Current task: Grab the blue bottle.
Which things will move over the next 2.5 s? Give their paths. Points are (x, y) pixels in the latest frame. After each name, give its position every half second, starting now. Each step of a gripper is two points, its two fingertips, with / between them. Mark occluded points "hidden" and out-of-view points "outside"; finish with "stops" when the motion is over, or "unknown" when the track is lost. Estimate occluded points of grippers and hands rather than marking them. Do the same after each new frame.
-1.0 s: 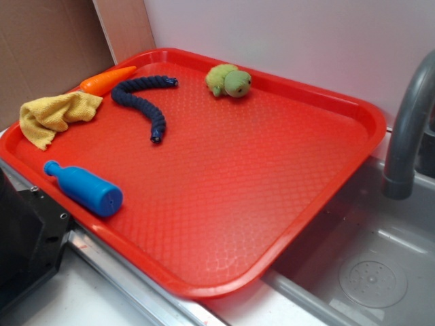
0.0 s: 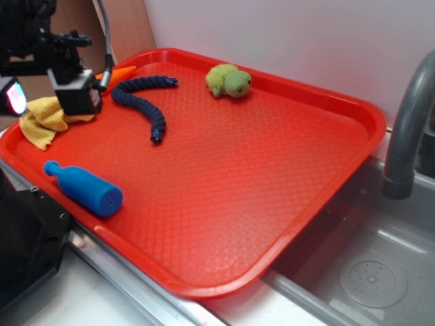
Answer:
blue bottle: (84, 189) (84, 189) (92, 186) (108, 174) (111, 142) (116, 83)
robot's right gripper: (24, 111)/(83, 109) (30, 121)/(92, 117) (66, 181)/(121, 175) (97, 190)/(150, 190) (105, 146)/(134, 163) (103, 72)/(127, 92)

